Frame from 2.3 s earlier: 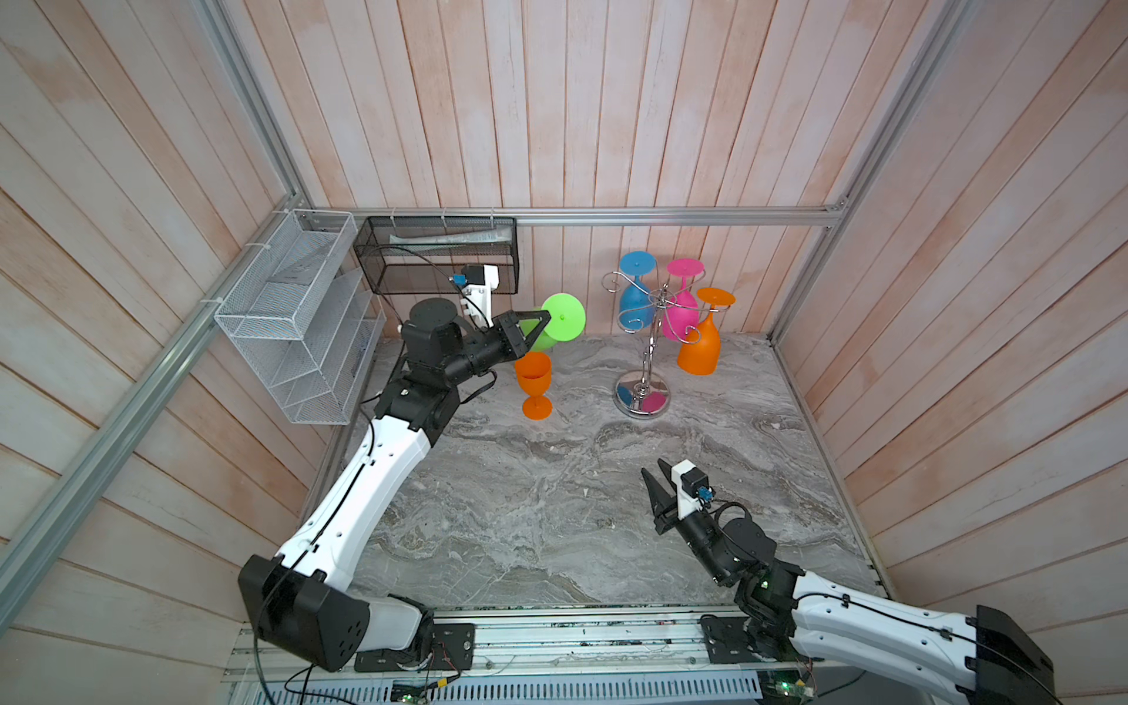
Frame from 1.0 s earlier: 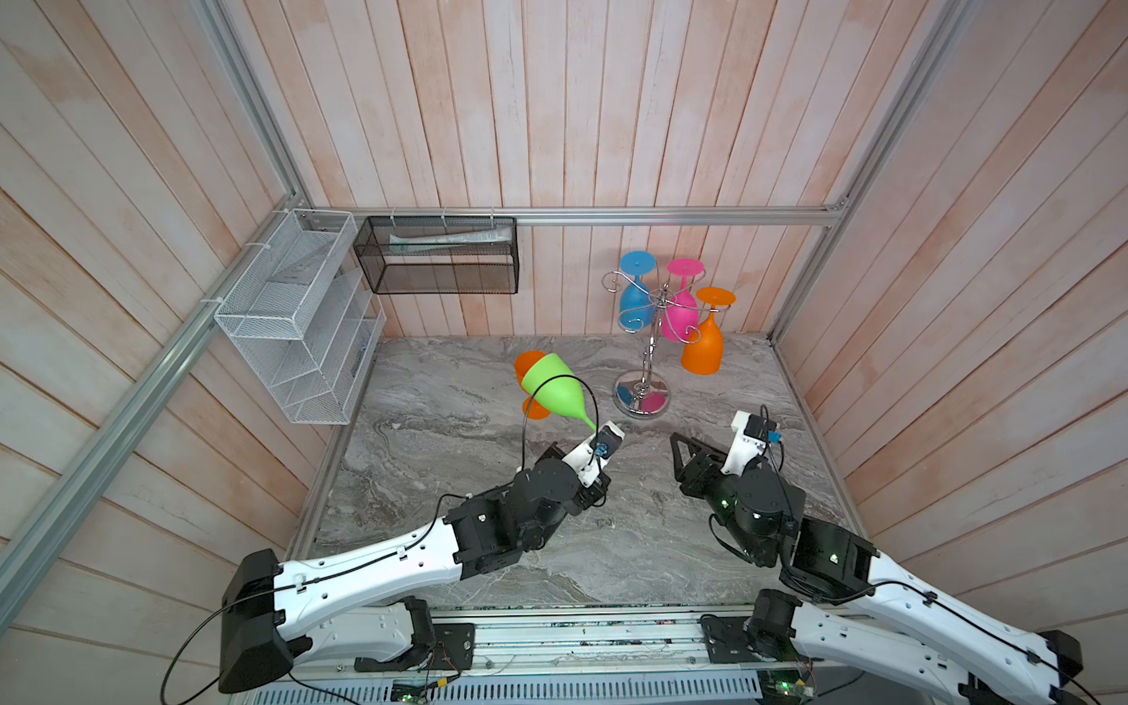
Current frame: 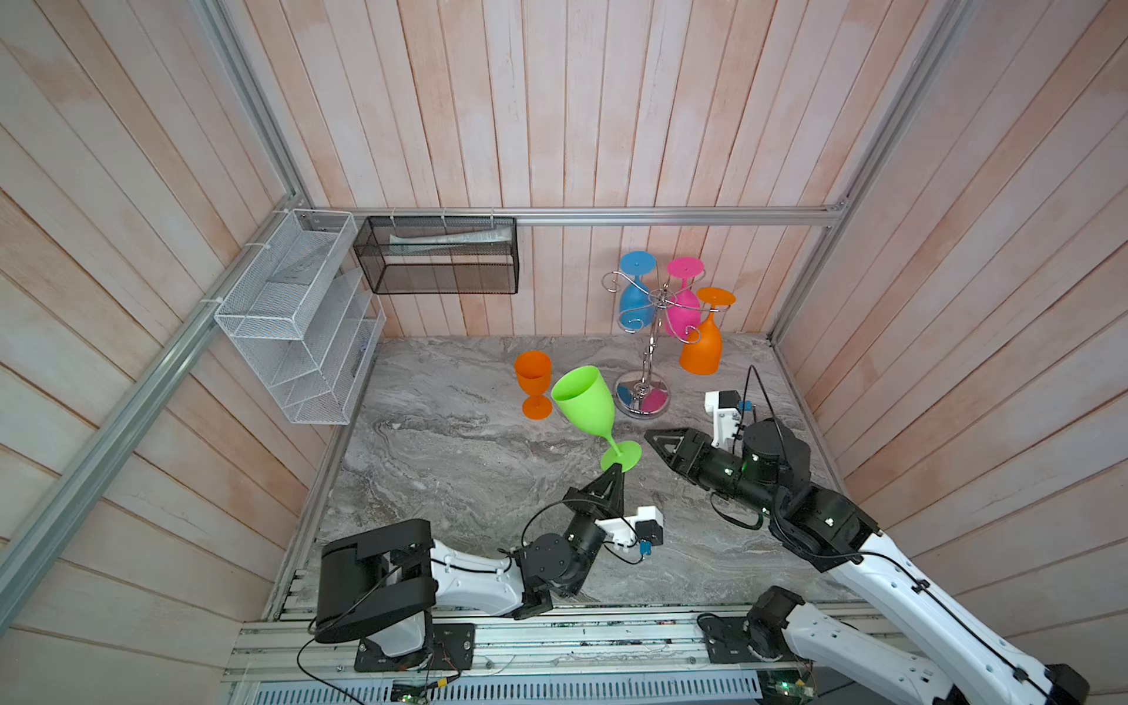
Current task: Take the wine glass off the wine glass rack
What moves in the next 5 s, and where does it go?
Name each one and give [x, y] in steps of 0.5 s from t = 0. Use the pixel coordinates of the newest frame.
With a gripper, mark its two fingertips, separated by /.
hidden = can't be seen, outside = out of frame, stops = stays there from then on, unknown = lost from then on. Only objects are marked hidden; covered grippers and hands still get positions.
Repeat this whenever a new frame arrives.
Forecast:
green wine glass: [592, 412] [598, 414] [601, 415] [603, 416] [596, 427] [599, 431] [610, 430] [616, 436] [619, 442] stops
robot's left gripper: [619, 465]/[620, 466] [622, 465]/[622, 466] [625, 467]/[626, 468] [626, 468]/[626, 469] [625, 467]/[627, 470] [607, 457]/[627, 476] [580, 452]/[614, 481] [585, 450]/[614, 481] [596, 452]/[621, 481] [610, 450]/[625, 467] [618, 453]/[626, 462]
robot's right gripper: [647, 433]/[657, 441] [645, 440]/[653, 449] [639, 444]/[645, 451] [635, 446]/[638, 450] [634, 444]/[634, 445] [641, 441]/[641, 441] [655, 441]/[656, 441] [662, 445]/[662, 446] stops

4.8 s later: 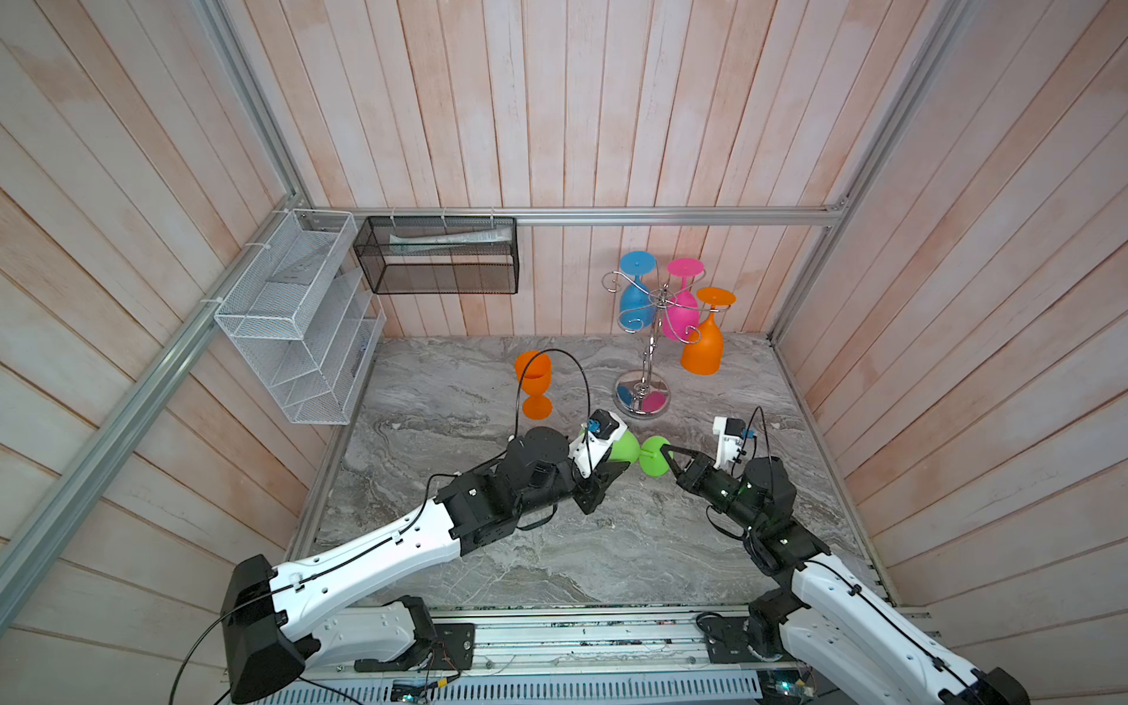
green wine glass: [620, 444] [622, 442] [589, 425] [520, 427] [474, 400] [481, 372] stops
robot's left gripper: [618, 453]/[628, 465] [628, 450]/[629, 452] [604, 424]/[605, 425] [539, 427]/[540, 427] [490, 400]/[491, 400] [496, 365]/[497, 365] [492, 355]/[493, 355] [493, 361]/[494, 361] [485, 357]/[504, 358] [474, 354]/[508, 356] [473, 336]/[515, 339]
robot's right gripper: [664, 447]/[664, 447] [665, 444]/[666, 444] [667, 440]/[682, 445] [668, 434]/[691, 437] [622, 448]/[647, 434] [601, 463]/[627, 437] [598, 465]/[624, 439] [597, 470]/[622, 444] [597, 471]/[622, 445] [597, 471]/[623, 444] [594, 460]/[623, 433]

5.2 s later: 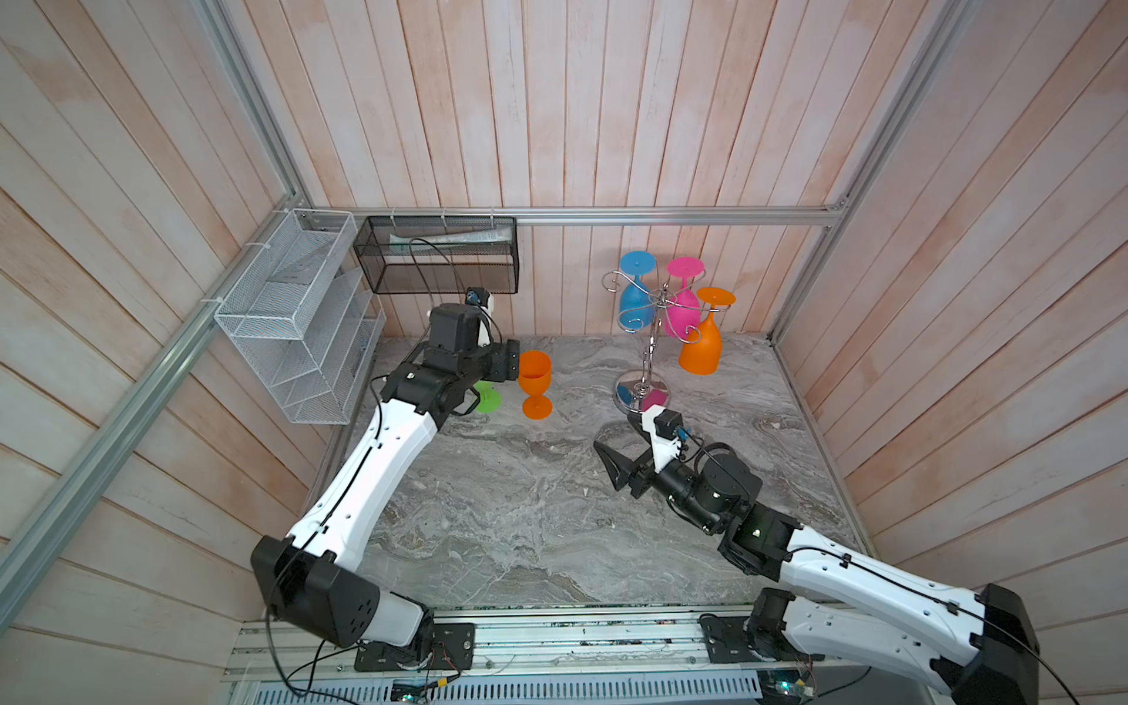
orange wine glass: [705, 335] [706, 335] [705, 335] [707, 335] [700, 343] [677, 359] [660, 363] stops
blue wine glass: [636, 293] [636, 293] [636, 293] [636, 293] [647, 292] [673, 294] [687, 300] stops
pink wine glass: [682, 301] [682, 301] [682, 301] [682, 301] [689, 307] [702, 324] [704, 337] [702, 338] hidden [702, 338] [702, 338]
robot's left gripper: [475, 345]/[518, 350] [502, 368]/[543, 381] [513, 369]/[553, 386] [514, 369]/[554, 387] [513, 369]/[553, 387] [512, 369]/[553, 387] [510, 368]/[551, 387] [511, 370]/[551, 388] [516, 372]/[555, 392] [540, 384]/[577, 410] [550, 391]/[587, 422]
robot's right gripper: [596, 442]/[628, 417] [703, 320]/[737, 323] [754, 324]/[771, 337] [712, 333]/[731, 343] [684, 334]/[706, 339] [647, 335]/[671, 342] [624, 326]/[648, 339] [616, 320]/[636, 334] [646, 306]/[664, 318] [704, 325]/[715, 339] [701, 330]/[705, 344]

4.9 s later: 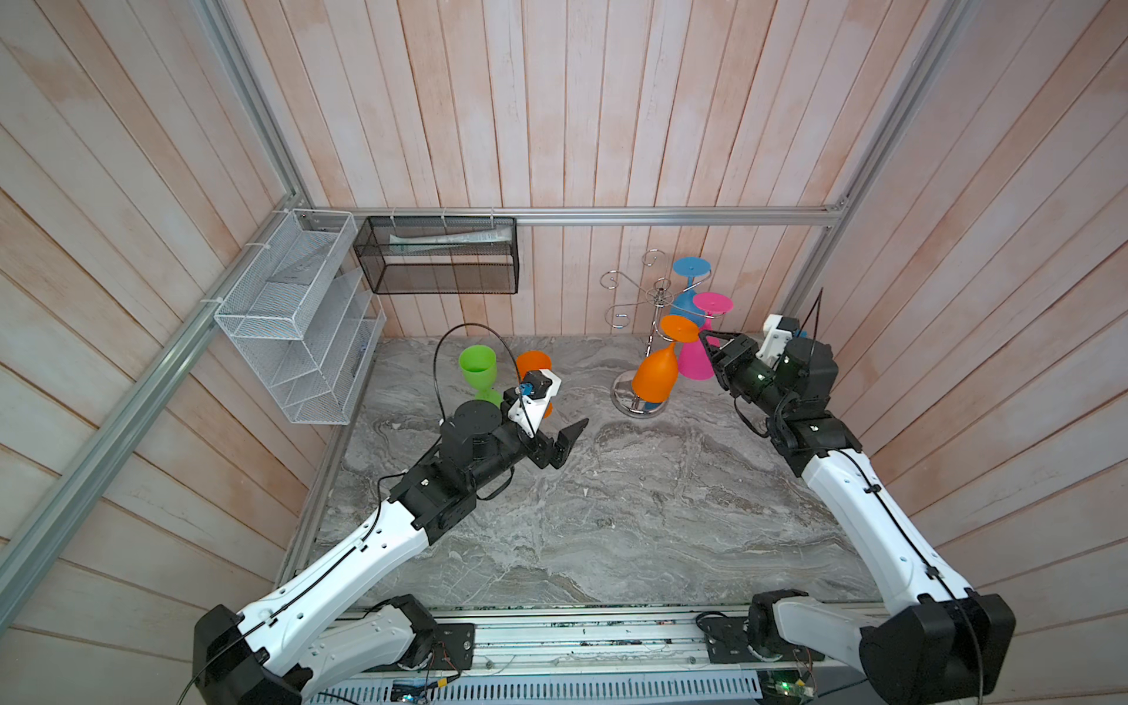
orange wine glass: [661, 363] [663, 365] [660, 360] [664, 357] [671, 356] [669, 355] [667, 348] [669, 339] [680, 336] [690, 344] [699, 361]
robot's right gripper: [702, 332]/[707, 347] [697, 326]/[699, 338] [690, 328]/[691, 336] [692, 325]/[692, 326] [691, 326]/[691, 327] [687, 325]/[687, 326] [682, 322]/[682, 323] [681, 309]/[681, 310] [696, 306]/[696, 306] [707, 315]/[707, 315] [719, 334]/[719, 335]

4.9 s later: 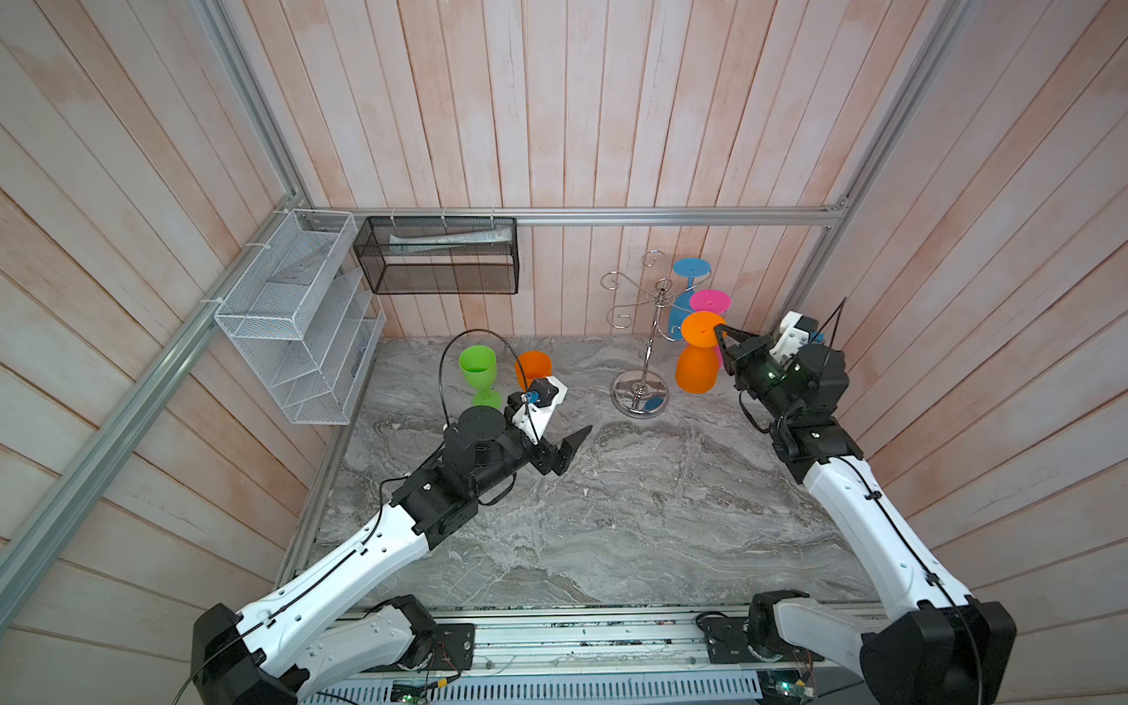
orange wine glass: [700, 354] [693, 387] [677, 418] [659, 429] [629, 443] [609, 444] [604, 435] stops
robot's left gripper: [554, 396]/[590, 428] [558, 398]/[593, 432] [562, 403]/[598, 435] [557, 385]/[599, 408] [535, 429]/[573, 425] [531, 467]/[557, 445] [534, 476]/[552, 451] [550, 480]/[563, 459] [558, 483]/[567, 470] [564, 477]/[567, 472] [564, 470]/[564, 469]
robot's right gripper: [718, 327]/[718, 328] [705, 369]/[705, 370] [685, 401]/[686, 402] [660, 420]/[661, 420] [610, 460]/[611, 459] [580, 490]/[581, 489] [572, 489]/[573, 488] [571, 487]/[572, 486] [571, 482]/[572, 481] stops

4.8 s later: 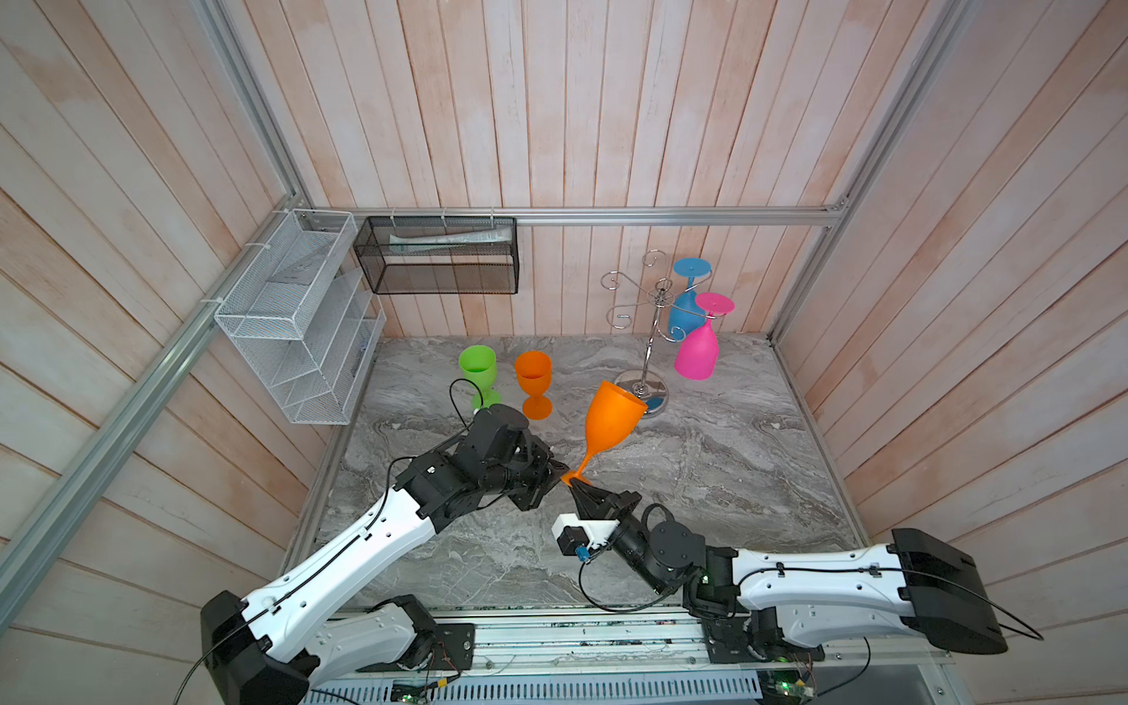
orange wine glass: [608, 427] [594, 435] [579, 446] [567, 455] [567, 456] [566, 456] [569, 451] [570, 443] [567, 419] [566, 400] [573, 388]
robot's left gripper: [566, 471]/[567, 469] [546, 473]/[547, 471] [520, 479]/[521, 478] [528, 477]/[529, 476] [529, 476]/[530, 475] [527, 478]/[527, 477] [526, 479]/[526, 478] [507, 485]/[526, 463] [469, 484]/[502, 464] [447, 498]/[487, 476] [447, 499]/[488, 477]
robot's right gripper: [571, 481]/[571, 480] [564, 501]/[579, 475] [584, 485]/[606, 453] [583, 453]/[598, 435] [568, 459]/[577, 449] [562, 457]/[567, 452] [559, 456]/[559, 455] [566, 441]/[566, 440] [549, 417]/[549, 417] [546, 400]/[546, 400] [553, 383]/[554, 383]

